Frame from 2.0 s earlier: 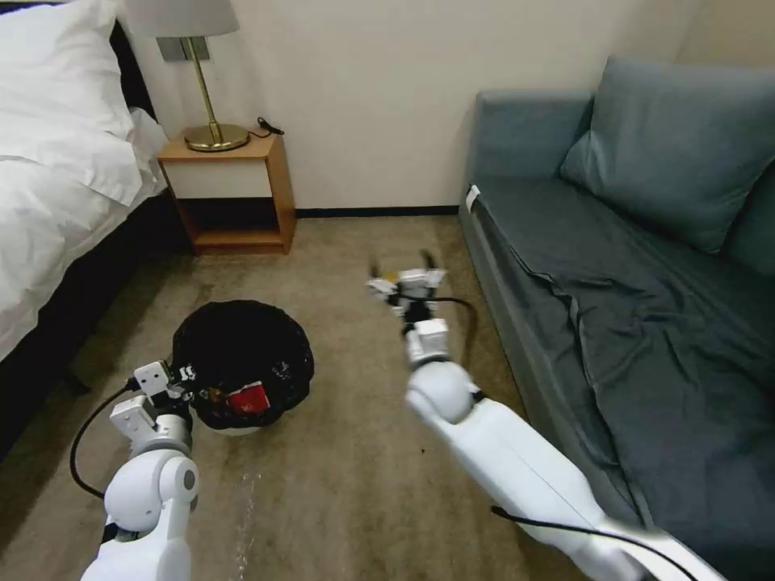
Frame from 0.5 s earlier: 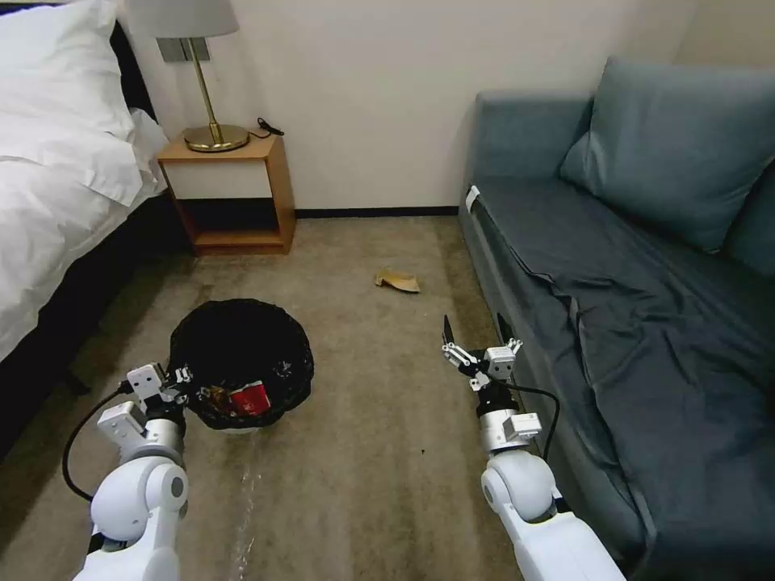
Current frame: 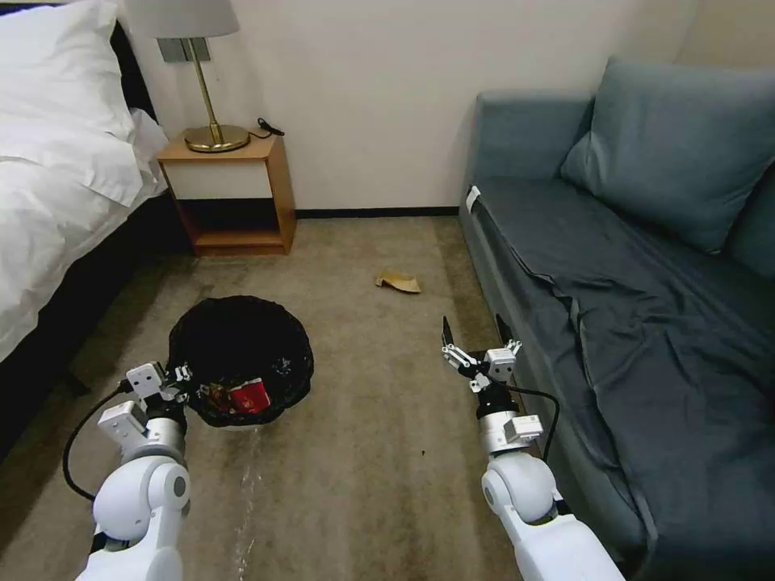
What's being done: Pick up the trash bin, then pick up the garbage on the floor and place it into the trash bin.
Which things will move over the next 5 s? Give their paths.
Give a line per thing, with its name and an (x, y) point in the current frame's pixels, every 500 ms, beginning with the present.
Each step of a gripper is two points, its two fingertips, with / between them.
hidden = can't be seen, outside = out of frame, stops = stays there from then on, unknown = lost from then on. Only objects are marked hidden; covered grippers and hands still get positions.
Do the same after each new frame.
crumpled brown paper: (398, 283) (397, 288) (397, 295) (397, 301) (399, 314) (401, 330) (402, 348) (402, 369) (404, 390) (406, 416) (408, 433)
robot's right gripper: (496, 318)/(445, 321) (494, 322)/(443, 326) (488, 329)/(438, 334) (485, 332)/(435, 339) (481, 335)/(432, 343) (475, 342)/(427, 351) (471, 347)/(422, 357) (472, 350)/(423, 359) (470, 351)/(421, 360) (467, 351)/(418, 361) (463, 350)/(414, 362)

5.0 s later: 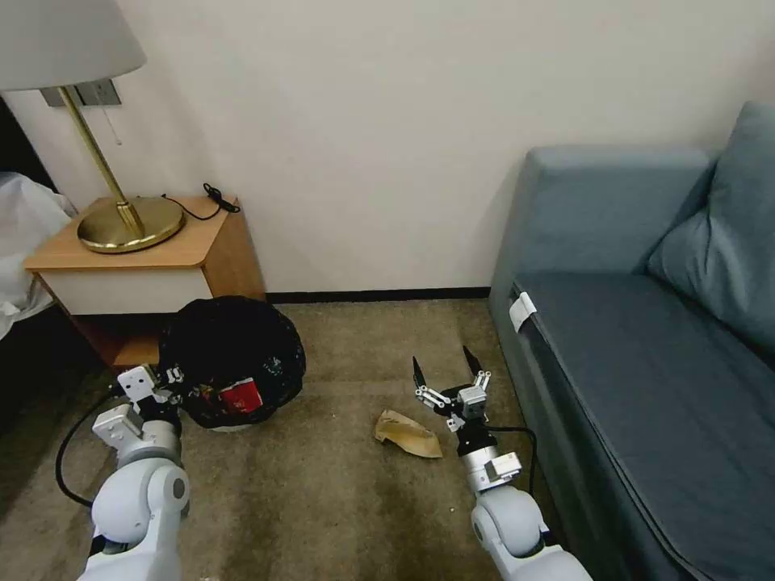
trash bin with black liner: (231, 363) (232, 369) (233, 375) stops
crumpled brown paper: (408, 433) (408, 433) (408, 433) (408, 433) (408, 433) (408, 433) (408, 435) (407, 436) (405, 436) (397, 441) (395, 442)
robot's left gripper: (169, 360)/(172, 359) (169, 362)/(172, 361) (172, 377)/(174, 375) stops
robot's right gripper: (463, 350)/(414, 362) (460, 337)/(412, 351) (429, 321)/(398, 354) (411, 372)/(397, 410) (406, 408)/(397, 446) (401, 422)/(392, 460) (400, 431)/(391, 457) (397, 432)/(396, 436) (397, 436)/(396, 436) (389, 370)/(389, 370) (396, 381)/(389, 390)

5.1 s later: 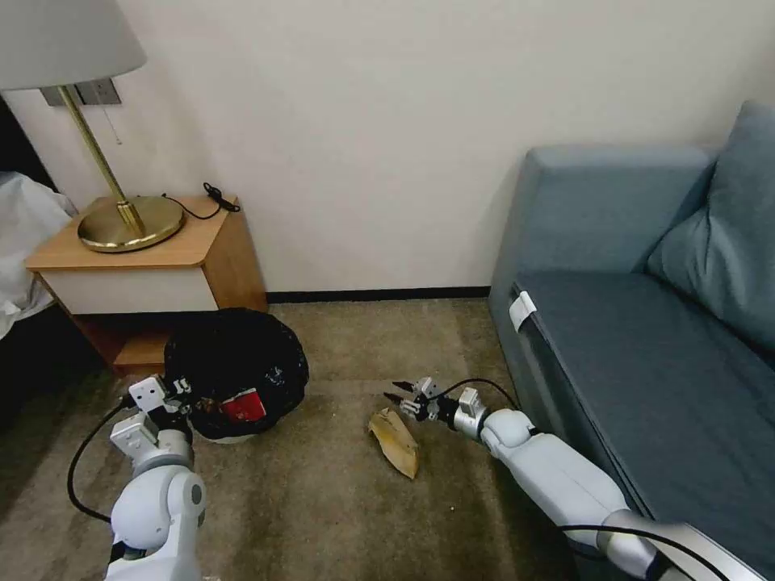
crumpled brown paper: (395, 442) (395, 442) (395, 442) (394, 442) (393, 441) (391, 441) (392, 441) (389, 425) (384, 350) (320, 270) (232, 306)
robot's left gripper: (174, 373)/(177, 371) (175, 373)/(178, 372) (176, 375)/(179, 374) (172, 378)/(174, 377) (171, 376)/(174, 374) (172, 372)/(175, 371) (172, 371)/(175, 370) (174, 372)/(176, 371) (179, 373)/(181, 372) (186, 368)/(189, 367) (190, 368)/(193, 367)
robot's right gripper: (396, 385)/(387, 397) (415, 415)/(398, 445) (408, 425)/(389, 456) (411, 426)/(391, 457) (407, 439)/(396, 458) (398, 444)/(397, 446) (399, 446)/(399, 446) (393, 428)/(393, 428) (385, 349)/(385, 349) (319, 275)/(319, 275) (247, 309)/(247, 309)

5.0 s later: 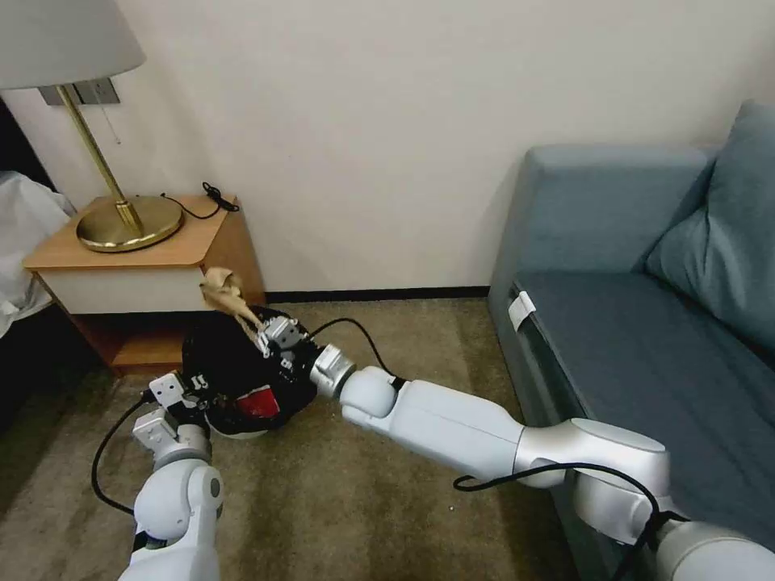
trash bin with black liner: (251, 373) (264, 374) (260, 370) (260, 370) (256, 373) (235, 385) (210, 393) (202, 405) (199, 407) (196, 410) (194, 412)
crumpled brown paper: (232, 306) (224, 335) (232, 354) (260, 391) (264, 398) (248, 405) (230, 406) (225, 412) (222, 410) (219, 408) (217, 407)
robot's left gripper: (190, 368)/(193, 367) (206, 370)/(208, 369) (202, 367)/(204, 366) (202, 368)/(204, 367) (198, 370)/(200, 369) (173, 388)/(175, 387) (150, 399)/(152, 397) (149, 423)/(151, 420) (137, 436)/(151, 417) (135, 376)/(183, 351) (199, 330)/(250, 328)
robot's right gripper: (247, 309)/(247, 309) (237, 342)/(236, 343) (248, 344)/(233, 361) (261, 321)/(225, 359) (312, 243)/(266, 267) (431, 263)/(386, 265) (448, 279)/(404, 280) (458, 292)/(414, 292) (476, 301)/(431, 300) (505, 296)/(458, 294) (524, 306)/(474, 305)

